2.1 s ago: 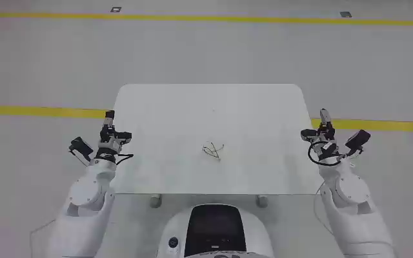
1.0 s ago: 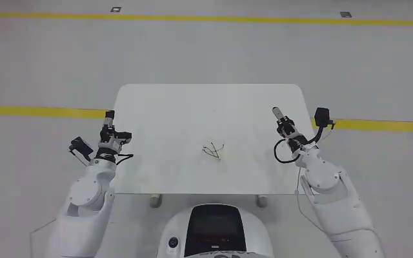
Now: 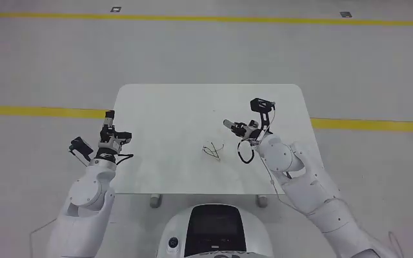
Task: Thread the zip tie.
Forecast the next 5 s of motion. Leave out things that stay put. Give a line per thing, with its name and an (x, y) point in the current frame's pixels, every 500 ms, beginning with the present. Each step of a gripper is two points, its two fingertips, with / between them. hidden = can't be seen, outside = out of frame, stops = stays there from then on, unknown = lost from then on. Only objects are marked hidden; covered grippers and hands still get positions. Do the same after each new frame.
robot's right gripper: (223, 121)/(250, 126) (214, 130)/(245, 124) (203, 141)/(233, 129) (202, 145)/(230, 128) (199, 152)/(225, 134) (197, 154)/(223, 136) (194, 152)/(221, 135) (193, 153)/(220, 136) (196, 150)/(218, 137) (204, 149)/(217, 142) (205, 150)/(216, 144)

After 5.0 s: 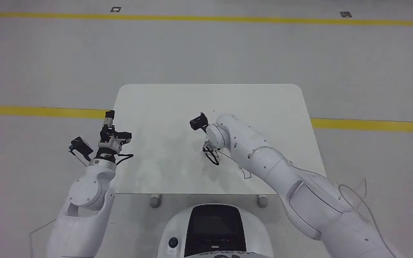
robot's right gripper: (205, 150)/(216, 144) (206, 151)/(214, 146) (207, 151)/(211, 149) (207, 151)/(210, 149) (207, 151)/(212, 148) (208, 153)/(213, 150) (207, 153)/(213, 149) (207, 153)/(214, 148) (207, 157)/(218, 149) (211, 158)/(217, 154) (214, 155)/(214, 154)

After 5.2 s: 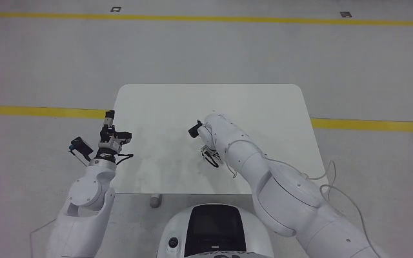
black zip tie: (216, 151) (216, 151) (215, 151) (215, 150) (214, 149) (213, 149) (212, 148) (209, 146) (204, 144) (200, 143) (197, 141)
robot's right gripper: (214, 154)/(214, 154) (209, 158)/(217, 152) (213, 155)/(213, 155) (212, 152)/(213, 152) (210, 147)/(210, 146) (208, 146)/(209, 145) (208, 144)/(208, 144) (205, 142)/(205, 142) (204, 142)/(204, 142) (196, 142)/(196, 142) (195, 140)/(196, 140)

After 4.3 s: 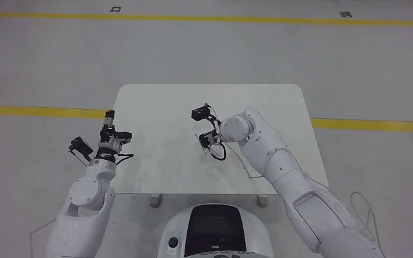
black zip tie: (201, 144) (198, 142) (196, 140) (195, 136) (196, 129) (197, 124) (199, 117) (203, 114) (205, 110) stops
robot's left gripper: (125, 134)/(109, 111) (125, 134)/(109, 111) (125, 134)/(109, 111) (125, 134)/(109, 111) (125, 134)/(109, 111) (125, 134)/(109, 111) (128, 131)/(119, 112) (143, 133)/(149, 123) (147, 134)/(164, 134) (148, 132)/(178, 145) (152, 133)/(183, 150)
robot's right gripper: (200, 143)/(200, 143) (195, 141)/(195, 141) (195, 139)/(195, 139) (194, 132)/(194, 132) (195, 127)/(195, 127) (197, 118)/(197, 118) (199, 114)/(199, 115) (203, 112)/(203, 112) (205, 108)/(205, 109) (207, 108)/(207, 109) (208, 108)/(208, 108)

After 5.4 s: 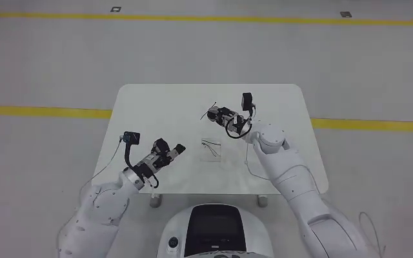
black zip tie: (208, 111) (207, 111) (207, 112) (206, 110) (201, 113) (197, 113) (196, 114) (195, 115) (193, 116) (191, 118) (191, 119)
robot's left gripper: (164, 143)/(182, 147) (156, 134)/(176, 140) (149, 129)/(178, 142) (149, 123)/(182, 148) (150, 116)/(182, 143) (158, 115)/(185, 144) (160, 106)/(183, 136) (166, 108)/(187, 139) (167, 107)/(187, 138) (170, 103)/(187, 135) (173, 105)/(187, 135)
robot's right gripper: (209, 108)/(209, 109) (208, 109)/(208, 109) (208, 109)/(208, 110) (207, 107)/(207, 107) (203, 110)/(203, 111) (197, 110)/(197, 111) (196, 113)/(196, 113) (196, 113)/(196, 113) (194, 114)/(195, 114) (192, 116)/(192, 117) (193, 118)/(193, 118)

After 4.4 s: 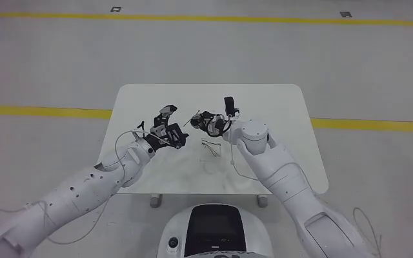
black zip tie: (191, 118) (191, 119) (190, 120) (190, 121) (188, 122) (187, 122) (185, 123) (185, 123) (183, 120) (173, 109) (172, 109)
robot's left gripper: (170, 103)/(187, 135) (172, 104)/(186, 136) (183, 117)/(185, 123) (186, 120)/(187, 123) (187, 122)/(187, 123) (183, 121)/(183, 121) (183, 122)/(183, 122) (183, 122)/(183, 122) (182, 120)/(182, 120) (168, 104)/(168, 104) (170, 108)/(170, 108)
robot's right gripper: (192, 116)/(192, 117) (193, 117)/(193, 118) (192, 118)/(192, 119) (191, 119)/(191, 119) (191, 119)/(191, 120) (193, 107)/(197, 127) (195, 104)/(201, 132) stops

